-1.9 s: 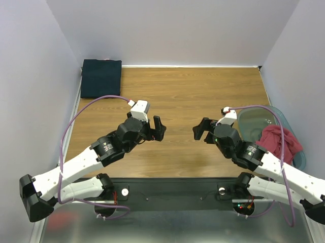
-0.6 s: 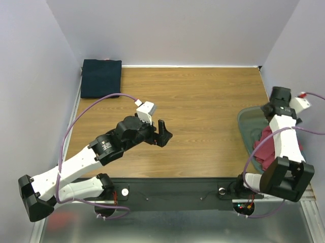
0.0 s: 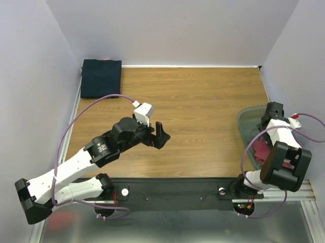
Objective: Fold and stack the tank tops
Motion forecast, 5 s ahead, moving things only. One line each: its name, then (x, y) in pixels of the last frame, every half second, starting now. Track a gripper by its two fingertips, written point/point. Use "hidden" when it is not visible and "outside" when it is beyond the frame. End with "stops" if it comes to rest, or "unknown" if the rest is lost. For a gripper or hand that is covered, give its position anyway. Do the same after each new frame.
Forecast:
red tank top: (277, 151) (277, 152) (278, 115) (233, 76) (159, 116) (154, 119) (154, 119) (154, 119) (152, 116) stops
robot's left gripper: (154, 130)/(169, 137) (152, 132)/(167, 139) (151, 125)/(167, 132) (134, 111)/(153, 111) (130, 123)/(146, 118) (153, 138)/(167, 134) (158, 138)/(171, 134) (155, 132)/(164, 128) (152, 126)/(152, 126) stops
robot's right gripper: (264, 134)/(273, 149) (265, 145)/(266, 147) (285, 96)/(286, 97) (223, 50)/(224, 50) (176, 127)/(187, 126) (185, 131)/(197, 132) (184, 133)/(192, 133) (186, 134)/(189, 135) (188, 129)/(189, 129) (178, 133)/(182, 132) (177, 136)/(178, 135)

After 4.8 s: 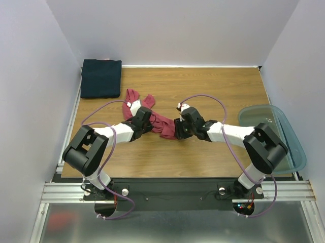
red tank top: (151, 116) (150, 114) (162, 110) (171, 109) (172, 109) (170, 109) (168, 113) (163, 119) (160, 124) stops
robot's left gripper: (150, 125)/(150, 125) (148, 124)/(148, 124) (150, 101)/(150, 101) (162, 95)/(162, 95) (149, 104)/(157, 101) (162, 132)/(170, 130) (115, 114)/(121, 107) (128, 135)/(134, 131) (143, 151)/(148, 149) (141, 158)/(147, 156) (140, 156)/(146, 154)
robot's right gripper: (175, 136)/(180, 134) (183, 128)/(183, 128) (196, 119)/(196, 119) (207, 119)/(207, 119) (192, 96)/(192, 96) (186, 89)/(186, 89) (146, 137)/(146, 137) (156, 129)/(168, 125) (185, 137)/(193, 137) (184, 143)/(187, 143) (185, 142)/(185, 142)

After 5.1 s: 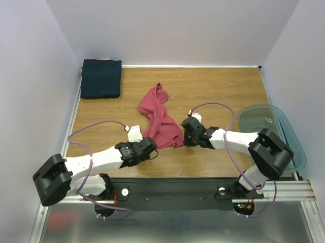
red tank top: (160, 124) (160, 124) (169, 118) (170, 98) (169, 98) (173, 69) (176, 66) (177, 107) (181, 112) (180, 114) (179, 115)
robot's left gripper: (140, 155)/(147, 153) (142, 153)/(144, 153) (147, 133)/(147, 133) (119, 83)/(119, 83) (113, 67)/(113, 67) (139, 24)/(139, 24) (139, 60)/(139, 60) (152, 138)/(152, 138) (148, 138)/(148, 138) (146, 145)/(146, 144) (142, 139)/(146, 135)
robot's right gripper: (185, 142)/(185, 142) (186, 142)/(186, 142) (199, 124)/(199, 124) (227, 60)/(227, 60) (236, 41)/(237, 41) (210, 30)/(210, 30) (218, 61)/(218, 61) (217, 140)/(217, 140) (222, 140)/(222, 140) (224, 134)/(224, 135) (216, 131)/(224, 136)

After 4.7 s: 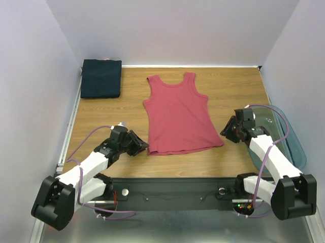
red tank top: (179, 115) (179, 115) (179, 115) (179, 115) (179, 115) (178, 117) (175, 122) (173, 125) stops
robot's left gripper: (144, 148)/(148, 145) (139, 116)/(143, 113) (144, 108)/(148, 106) (144, 108)/(146, 107) (145, 107)/(145, 107) (144, 109)/(144, 109) (138, 117)/(138, 116) (139, 115)/(139, 115) stops
robot's right gripper: (221, 133)/(226, 137) (194, 131)/(200, 132) (151, 145)/(155, 144) (147, 151)/(152, 149) (146, 155)/(150, 153) (148, 157)/(148, 157) (142, 169)/(146, 166) (139, 164)/(144, 161) (138, 164)/(143, 161) (141, 163)/(142, 163) (141, 162)/(141, 162)

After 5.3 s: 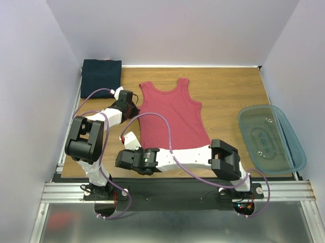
robot's left gripper: (137, 112)/(137, 112) (137, 111)/(137, 111) (137, 112)/(138, 112) (138, 113)/(138, 112) (135, 111)/(136, 110) (148, 101)/(149, 101) (160, 105)/(161, 105) (164, 108)/(164, 108) (166, 109)/(166, 109) (162, 99)/(166, 98) (155, 101)/(155, 101)
robot's right gripper: (139, 159)/(139, 159) (139, 159)/(145, 156) (139, 161)/(145, 158) (141, 160)/(141, 160) (139, 159)/(139, 159) (153, 153)/(153, 153) (168, 156)/(168, 156) (174, 159)/(174, 159) (177, 161)/(179, 161) (170, 156)/(178, 155) (162, 157)/(167, 155)

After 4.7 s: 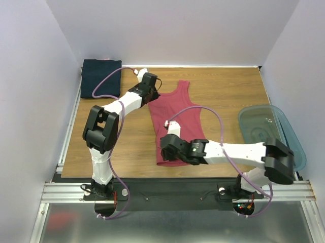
robot's left gripper: (156, 96)/(157, 96) (156, 104)/(157, 104) (159, 101)/(159, 101) (159, 98)/(162, 98) (160, 99)/(163, 98) (183, 132)/(187, 132) (194, 155)/(200, 157) (196, 163)/(201, 165) (198, 164)/(201, 166) (203, 169)/(203, 169) (197, 165)/(197, 165)
robot's right gripper: (162, 154)/(167, 152) (164, 158)/(167, 157) (149, 162)/(154, 160) (142, 150)/(150, 147) (172, 126)/(180, 126) (202, 119)/(207, 121) (201, 118)/(206, 120) (200, 115)/(204, 117) (201, 115)/(202, 116) (209, 114)/(209, 115) (206, 107)/(206, 107)

